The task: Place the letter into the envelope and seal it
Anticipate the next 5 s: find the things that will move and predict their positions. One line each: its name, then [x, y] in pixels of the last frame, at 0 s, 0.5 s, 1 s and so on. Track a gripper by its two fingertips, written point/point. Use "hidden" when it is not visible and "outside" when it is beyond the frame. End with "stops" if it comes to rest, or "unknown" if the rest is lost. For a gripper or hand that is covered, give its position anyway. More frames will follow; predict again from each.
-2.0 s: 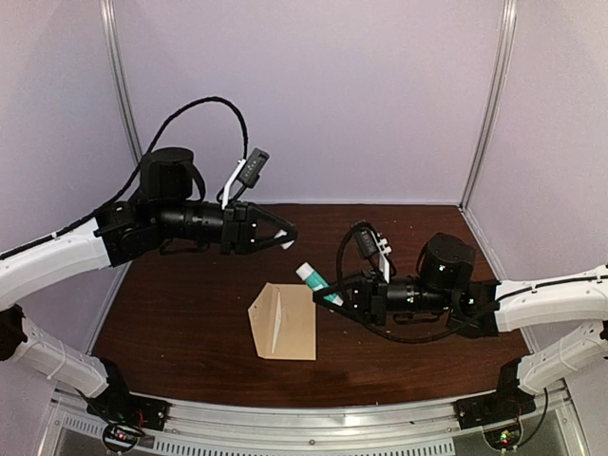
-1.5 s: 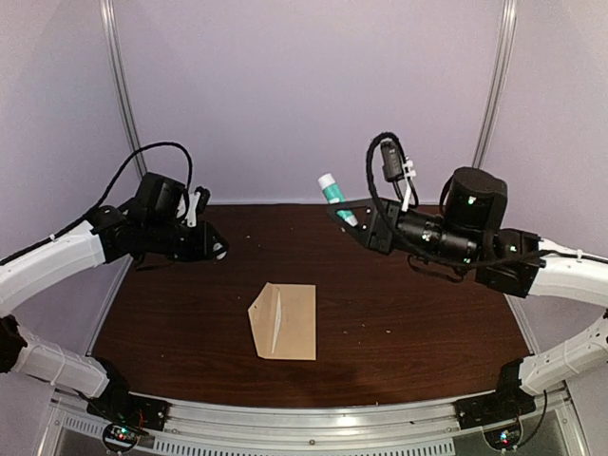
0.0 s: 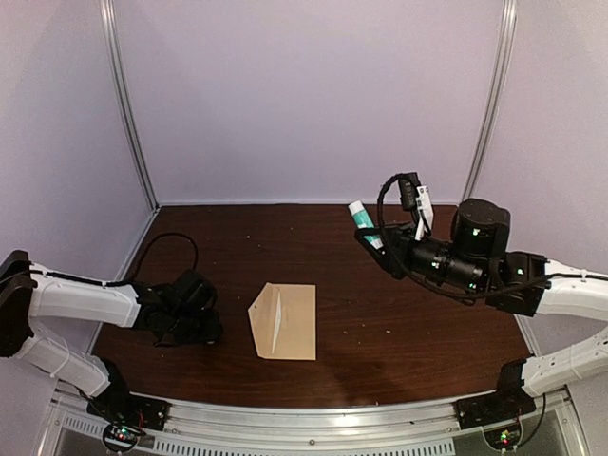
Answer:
green and white glue stick: [366, 225] [367, 223] [358, 218] [341, 227] [339, 230] [337, 230] [329, 228] [327, 230] [327, 232] [327, 228] [326, 226]
robot's left gripper: [204, 332]/[222, 330] [203, 291]/[231, 285] [262, 216]/[272, 211] [322, 218]/[331, 214] [328, 214]/[333, 210] [336, 220]/[338, 218] [324, 215]/[327, 213] [328, 219]/[328, 218] [328, 216]/[328, 217] [332, 218]/[331, 218] [332, 220]/[333, 220]
robot's right gripper: [358, 233]/[363, 231] [359, 229]/[364, 228] [349, 224]/[353, 223] [331, 237]/[335, 235] [328, 241]/[332, 239] [327, 239]/[331, 237] [326, 252]/[340, 241] [337, 258]/[332, 253] [327, 266]/[323, 262] [326, 261]/[324, 260] [324, 256]/[324, 255]

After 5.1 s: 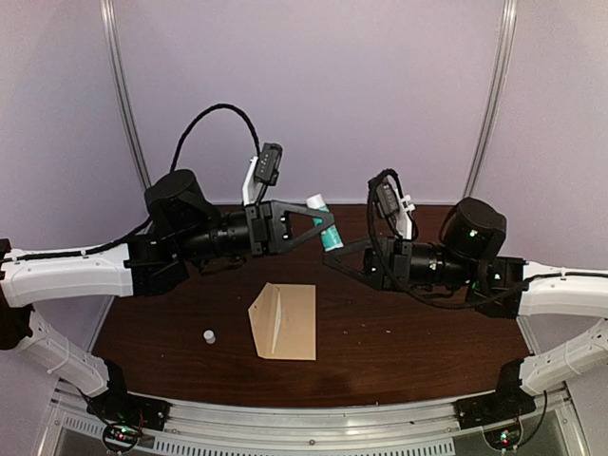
green and white glue stick: [326, 225] [314, 225] [295, 226] [292, 239] [293, 240] [293, 240] [295, 240] [292, 238] [286, 235] stops
robot's left gripper: [332, 219]/[332, 219] [326, 223]/[326, 224] [293, 223]/[298, 221] [292, 234]/[298, 231] [294, 236]/[299, 233] [294, 236]/[300, 234] [300, 237]/[304, 236] [303, 233]/[303, 236] [289, 228]/[293, 227] stops
robot's right gripper: [325, 256]/[324, 255] [331, 260]/[325, 259] [339, 272]/[359, 264] [291, 279]/[313, 266] [286, 267]/[301, 259] [291, 266]/[299, 262] [294, 266]/[299, 263] [295, 272]/[294, 269] [300, 262]/[315, 252] [283, 270]/[298, 262] [285, 269]/[300, 261]

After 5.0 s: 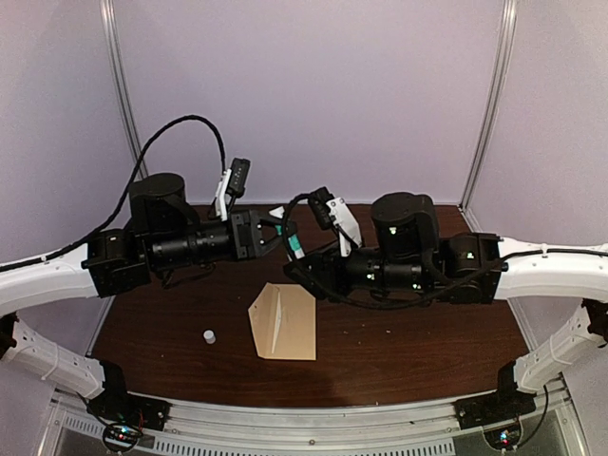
green and white glue stick: [287, 234] [288, 233] [287, 233] [283, 236] [276, 232] [282, 238] [285, 242] [287, 243] [291, 250] [290, 249] [278, 243]
robot's left gripper: [289, 228]/[295, 227] [291, 230]/[296, 229] [294, 229]/[298, 229] [290, 224]/[289, 226] [281, 221]/[283, 221] [285, 231]/[289, 230] [290, 237]/[294, 236] [293, 240]/[296, 239] [299, 245]/[299, 247] [295, 235]/[295, 236] [280, 239]/[285, 237]
robot's right gripper: [285, 269]/[300, 261] [286, 265]/[296, 259] [286, 266]/[292, 262] [281, 271]/[281, 268] [292, 272]/[306, 261] [285, 268]/[306, 255] [281, 277]/[295, 268] [286, 276]/[294, 271] [286, 288]/[288, 285] [300, 288]/[299, 280] [313, 274]/[333, 264]

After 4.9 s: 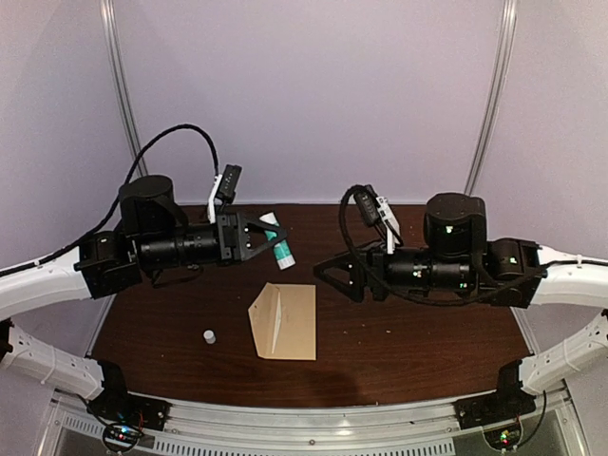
green and white glue stick: [277, 241] [281, 253] [283, 253] [286, 253] [283, 254] [281, 246] stops
robot's left gripper: [280, 235]/[284, 233] [283, 249]/[289, 247] [286, 252]/[292, 249] [289, 252]/[294, 250] [291, 250]/[292, 250] [288, 240]/[291, 239] [283, 240]/[287, 237] [288, 247]/[293, 244] [288, 247]/[293, 244] [288, 246]/[292, 244] [288, 240]/[289, 240]
robot's right gripper: [314, 271]/[333, 262] [280, 285]/[305, 271] [282, 284]/[292, 279] [284, 282]/[292, 279] [282, 286]/[283, 284] [288, 266]/[298, 259] [287, 277]/[310, 263] [282, 274]/[304, 262] [284, 275]/[297, 267] [285, 273]/[294, 269] [282, 275]/[285, 274]

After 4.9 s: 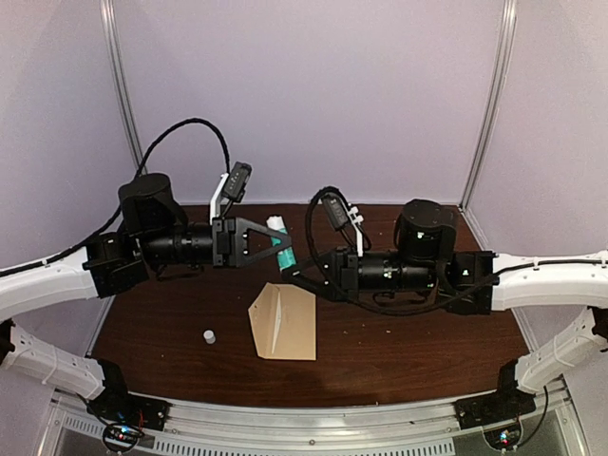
green and white glue stick: [282, 246] [278, 243] [282, 245] [284, 248] [282, 247] [285, 243] [281, 244] [269, 231] [272, 237] stops
robot's left gripper: [289, 240]/[290, 240] [284, 237]/[287, 237] [285, 240]/[289, 239] [288, 245]/[293, 244] [285, 243]/[290, 242] [292, 239]/[293, 240] [290, 237]/[288, 240] [274, 227]/[278, 226] [274, 234]/[279, 232] stops
robot's right gripper: [283, 275]/[285, 273] [287, 270]/[296, 264] [282, 277]/[302, 267] [276, 276]/[291, 268] [280, 275]/[288, 271] [281, 274]/[284, 272] [281, 281]/[280, 279] [302, 266]/[318, 258] [268, 277]/[292, 265] [272, 271]/[290, 262] [271, 271]/[285, 264]

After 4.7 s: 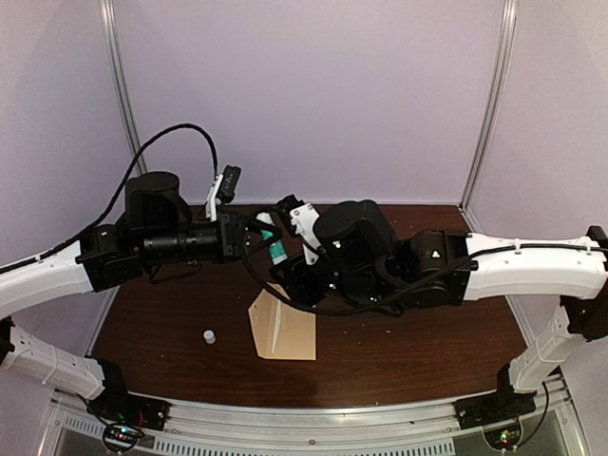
robot's left gripper: [275, 236]/[280, 233] [277, 237]/[281, 235] [279, 236]/[283, 234] [287, 231]/[288, 232] [284, 227]/[284, 228] [271, 231]/[275, 229] [269, 235]/[274, 232] [270, 235]/[274, 232] [272, 235]/[276, 233] [284, 235]/[284, 236] [280, 232]/[281, 232]
robot's right gripper: [272, 272]/[288, 264] [271, 271]/[285, 264] [273, 270]/[281, 266] [274, 272]/[277, 269] [273, 271]/[278, 267] [276, 265]/[301, 253] [261, 278]/[287, 265] [267, 265]/[280, 259] [271, 263]/[280, 259] [280, 266]/[282, 265] [295, 253]/[299, 252]

